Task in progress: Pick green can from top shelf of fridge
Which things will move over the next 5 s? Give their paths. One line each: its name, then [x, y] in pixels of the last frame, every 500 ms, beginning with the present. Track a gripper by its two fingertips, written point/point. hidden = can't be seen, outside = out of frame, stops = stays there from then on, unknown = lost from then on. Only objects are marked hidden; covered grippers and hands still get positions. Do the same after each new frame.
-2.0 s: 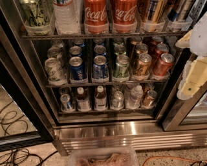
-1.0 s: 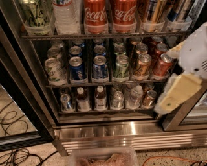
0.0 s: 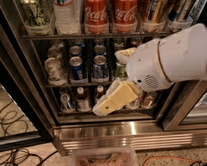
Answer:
robot gripper: [94, 112]/[115, 54] [87, 109]/[111, 52] [69, 99]/[98, 47] [45, 90]/[83, 45] [24, 91]/[64, 45] [6, 97]/[43, 46] [0, 99]/[34, 43] [0, 85]/[23, 33] [0, 62]/[20, 16] [6, 54]/[59, 22] [0, 68]/[59, 33]

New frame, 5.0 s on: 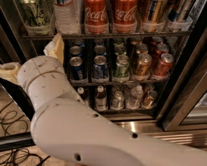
robot gripper: [0, 68]/[59, 33] [0, 68]/[57, 33] [0, 60]/[56, 27] [0, 51]/[56, 20] [0, 47]/[53, 17] [0, 43]/[50, 15] [0, 41]/[48, 14] [0, 37]/[54, 14] [7, 36]/[60, 18] [11, 36]/[58, 20] [5, 32]/[48, 17]

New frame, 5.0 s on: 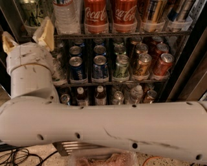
robot gripper: [5, 32]/[48, 17] [1, 29]/[40, 16] [1, 25]/[37, 13] [8, 20]/[42, 8] [10, 17]/[45, 6] [9, 17]/[44, 6] [7, 14]/[41, 5] [9, 12]/[43, 3] [15, 11]/[47, 3] [17, 10]/[49, 3] [19, 9]/[50, 2]

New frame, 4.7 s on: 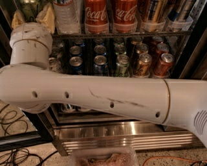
green La Croix can: [36, 15] [36, 15] [36, 15] [35, 15] [35, 15] [35, 15] [35, 15] [33, 12] hidden hidden [19, 4]
robot gripper: [18, 10]/[49, 3] [19, 9]/[50, 1] [19, 9]/[50, 2] [19, 9]/[48, 2] [20, 9]/[47, 3] [20, 9]/[48, 3] [20, 10]/[48, 4] [17, 7]/[45, 2] [7, 3]/[36, 0] [0, 1]/[31, 0] [0, 3]/[34, 0]

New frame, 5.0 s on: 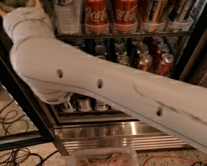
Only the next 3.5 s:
green La Croix can: [19, 4] [37, 14] [58, 18] [64, 24] [57, 29] [59, 28] [66, 37] [71, 46]
robot gripper: [0, 3]/[34, 0] [16, 13]/[49, 5] [37, 17]/[67, 8] [45, 23]/[72, 14] [39, 28]/[65, 18] [41, 28]/[67, 18] [48, 38]/[71, 26] [54, 49]/[74, 34]

